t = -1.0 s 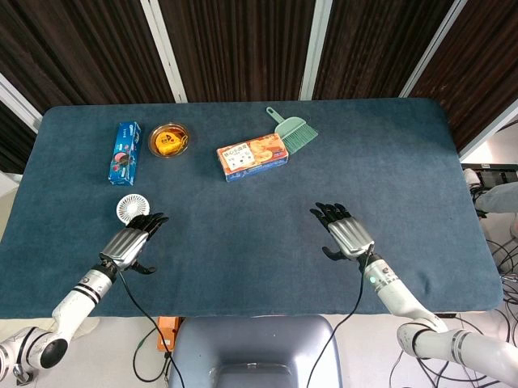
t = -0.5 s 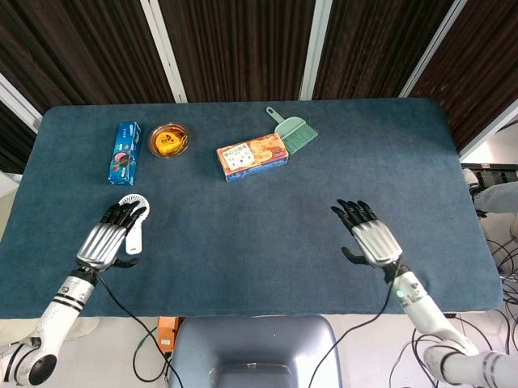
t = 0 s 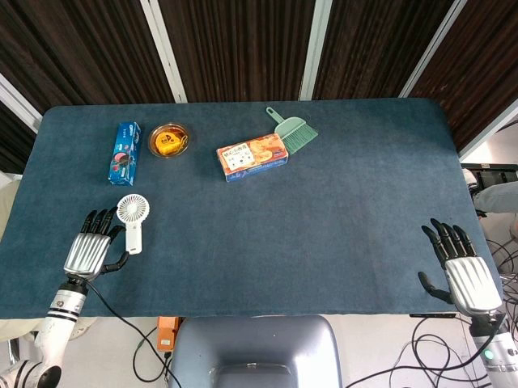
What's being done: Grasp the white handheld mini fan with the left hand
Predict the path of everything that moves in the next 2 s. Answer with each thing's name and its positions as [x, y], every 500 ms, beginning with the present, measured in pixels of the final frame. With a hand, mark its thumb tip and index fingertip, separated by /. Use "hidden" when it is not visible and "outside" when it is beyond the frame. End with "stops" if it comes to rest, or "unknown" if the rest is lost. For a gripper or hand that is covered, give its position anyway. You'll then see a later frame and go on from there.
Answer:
left robot hand: [128, 252]/[125, 228] [138, 242]/[134, 223] stops

